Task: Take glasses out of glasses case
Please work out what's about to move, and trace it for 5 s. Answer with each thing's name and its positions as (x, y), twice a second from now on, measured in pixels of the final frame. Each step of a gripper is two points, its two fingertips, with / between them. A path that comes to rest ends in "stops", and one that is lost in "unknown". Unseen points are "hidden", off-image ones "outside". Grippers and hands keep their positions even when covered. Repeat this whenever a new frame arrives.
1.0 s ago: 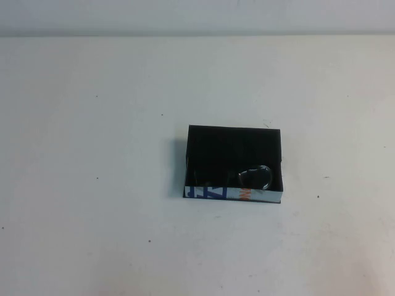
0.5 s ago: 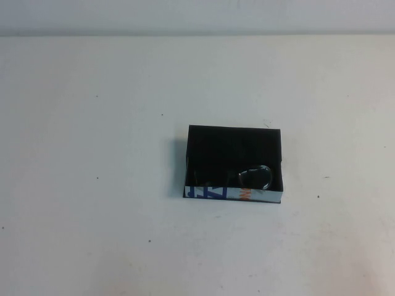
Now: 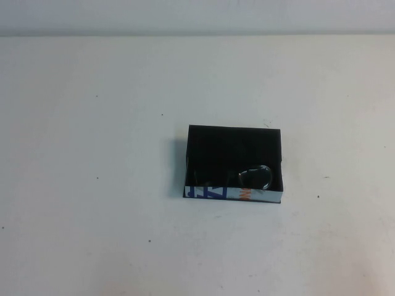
black-framed glasses: (233, 178) (233, 178) (233, 178) (234, 179) (235, 185) (235, 185) (235, 185) (235, 183) (235, 182) (257, 139) (316, 145)
robot's right gripper: outside outside outside outside (284, 152)/(284, 152) (235, 177)/(235, 163) (235, 187)/(234, 170) (233, 186)/(233, 170) (233, 189)/(233, 177) (250, 148)/(251, 145) (330, 152)/(334, 152)

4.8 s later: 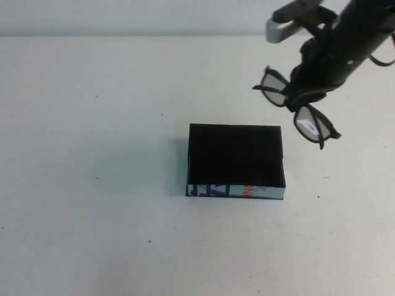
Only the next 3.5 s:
black-framed glasses: (297, 107) (344, 200) (342, 193) stops
robot's right gripper: (296, 114)/(299, 112) (341, 203)/(345, 203) (338, 195)/(343, 196) (344, 155)/(361, 156) outside outside outside outside

